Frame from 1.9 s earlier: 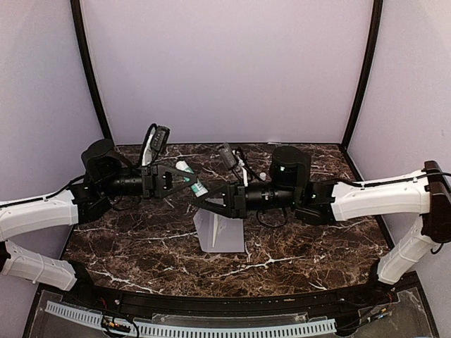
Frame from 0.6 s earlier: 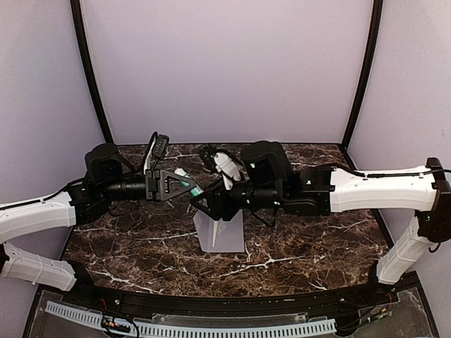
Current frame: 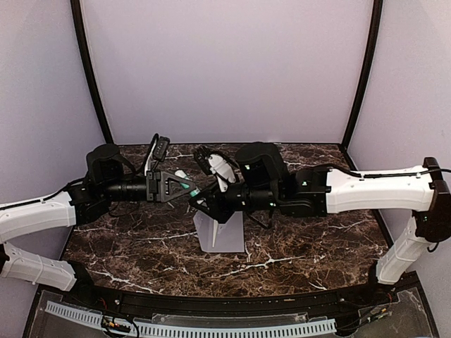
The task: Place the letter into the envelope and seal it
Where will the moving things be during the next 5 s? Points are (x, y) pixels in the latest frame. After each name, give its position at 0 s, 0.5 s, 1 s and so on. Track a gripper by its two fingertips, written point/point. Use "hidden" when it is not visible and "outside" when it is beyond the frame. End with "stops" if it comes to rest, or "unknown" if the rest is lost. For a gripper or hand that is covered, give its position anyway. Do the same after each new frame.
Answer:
green and white glue stick: (191, 188) (195, 179) (197, 172) stops
robot's left gripper: (194, 187)/(195, 186) (181, 171)/(182, 169) (192, 173)/(193, 171) (200, 174)/(200, 173) (201, 170)/(201, 169) (201, 171)/(202, 170) (202, 172)/(202, 170) (202, 173)/(203, 172) (203, 172)/(203, 171) (204, 175)/(202, 176) (202, 172)/(200, 173)
robot's right gripper: (191, 200)/(196, 196) (193, 195)/(198, 192) (193, 187)/(198, 184) (193, 187)/(198, 184) (192, 187)/(197, 185) (192, 191)/(209, 182) (199, 195)/(211, 189) (198, 193)/(206, 188) (198, 190)/(203, 188) (203, 195)/(203, 194) (208, 194)/(206, 192)

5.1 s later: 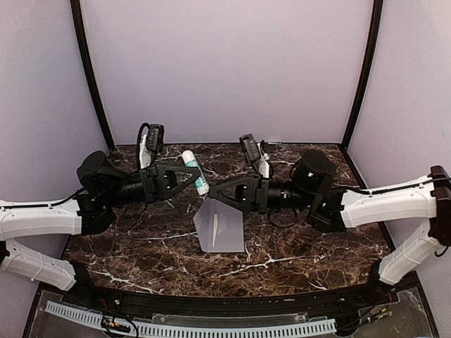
green and white glue stick: (195, 173) (202, 178) (205, 181) (205, 180) (204, 179) (202, 179) stops
robot's left gripper: (201, 170)/(199, 171) (205, 175)/(207, 174) (208, 181)/(210, 179) (208, 180)/(210, 179) (211, 177)/(210, 178) (208, 177)/(206, 179) (203, 175)/(204, 175) (205, 179)/(207, 178) (205, 179)/(207, 178) (206, 180)/(208, 179) (208, 177)/(208, 177)
robot's right gripper: (210, 192)/(209, 189) (214, 193)/(223, 189) (204, 199)/(212, 195) (205, 199)/(210, 196) (208, 197)/(208, 196) (208, 198)/(206, 194) (208, 195)/(218, 189) (201, 200)/(210, 195) (200, 200)/(206, 196) (200, 197)/(204, 194) (202, 195)/(203, 194)

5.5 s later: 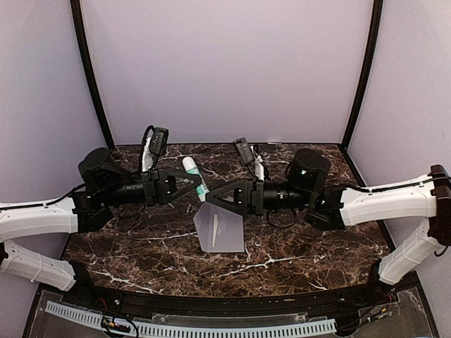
green and white glue stick: (196, 179) (189, 170) (184, 163) (184, 162) (189, 161) (200, 168) (205, 181) (199, 192) stops
robot's left gripper: (202, 178)/(200, 179) (191, 165)/(190, 165) (189, 161)/(188, 161) (189, 162)/(188, 161) (190, 163)/(188, 163) (190, 170)/(192, 168) (189, 172)/(190, 170) (195, 183)/(194, 181) (196, 185)/(195, 183) (197, 188)/(196, 187) (197, 189)/(196, 188)
robot's right gripper: (207, 196)/(206, 194) (208, 177)/(214, 176) (195, 175)/(198, 176) (189, 173)/(190, 174) (189, 175)/(190, 175) (208, 170)/(210, 170) (212, 192)/(214, 190) (207, 203)/(208, 200) stops

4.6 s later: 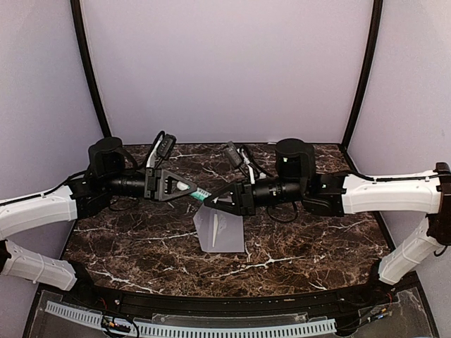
green and white glue stick: (198, 193) (198, 191) (198, 178) (201, 180) (205, 182) (206, 182) (206, 180) (205, 179) (206, 178) (208, 180) (224, 182)
robot's left gripper: (197, 189)/(196, 188) (197, 188)/(196, 187) (194, 171)/(193, 170) (204, 178)/(204, 177) (204, 176)/(203, 176) (203, 176)/(203, 175) (203, 174)/(202, 173) (203, 174)/(202, 174) (203, 174)/(202, 173) (205, 173)/(204, 173) (189, 179)/(195, 177)
robot's right gripper: (205, 202)/(207, 200) (205, 199)/(208, 196) (207, 183)/(212, 181) (201, 181)/(204, 181) (202, 180)/(204, 181) (202, 180)/(204, 180) (204, 180)/(207, 180) (204, 180)/(206, 180) (204, 179)/(206, 179) (204, 179)/(206, 179) (229, 170)/(232, 170)

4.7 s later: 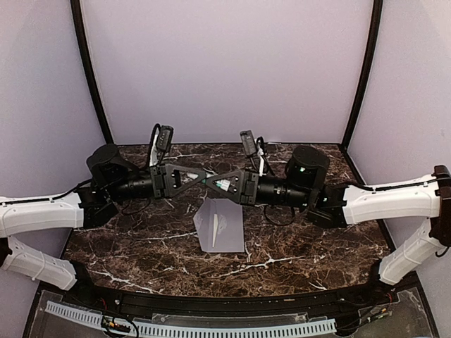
green and white glue stick: (209, 180) (231, 182) (245, 184) (245, 184) (243, 185) (242, 191) (241, 199) (241, 213) (243, 230) (244, 244) (244, 246)
grey envelope: (221, 225) (221, 225) (221, 225) (221, 225) (221, 225) (221, 226) (221, 226) (224, 232) (227, 240) (230, 247) (230, 248)
folded cream letter: (216, 230) (216, 230) (216, 230) (216, 230) (216, 230) (216, 230) (216, 230) (219, 235) (222, 243) (225, 249) (225, 250)
robot's left gripper: (205, 174)/(205, 174) (180, 184)/(189, 181) (181, 211)/(193, 207) (185, 219)/(195, 215) (191, 221)/(198, 218) (196, 221)/(201, 219) (201, 220)/(203, 220) (211, 229)/(211, 229) (213, 236)/(214, 236) stops
robot's right gripper: (208, 180)/(209, 180) (237, 175)/(241, 175) (242, 184)/(246, 184) (242, 184)/(246, 184) (241, 185)/(245, 185) (241, 185)/(245, 186) (238, 196)/(243, 196) (238, 219)/(243, 218) (239, 241)/(244, 241) (239, 246)/(244, 246) (238, 249)/(244, 249)

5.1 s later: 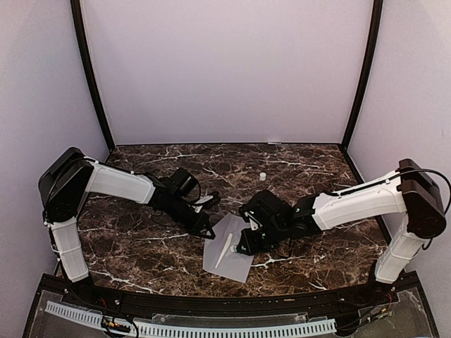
green and white glue stick: (244, 246) (243, 244) (244, 244) (243, 238) (243, 234) (244, 234) (244, 240) (243, 247) (243, 248) (243, 245) (244, 239)
robot's right gripper: (238, 250)/(244, 249) (238, 248)/(243, 247) (239, 246)/(245, 245) (240, 239)/(245, 239) (238, 233)/(244, 233) (239, 235)/(245, 235) (239, 244)/(244, 244) (236, 253)/(242, 253) (237, 254)/(242, 253) (237, 250)/(242, 249) (241, 242)/(247, 242)

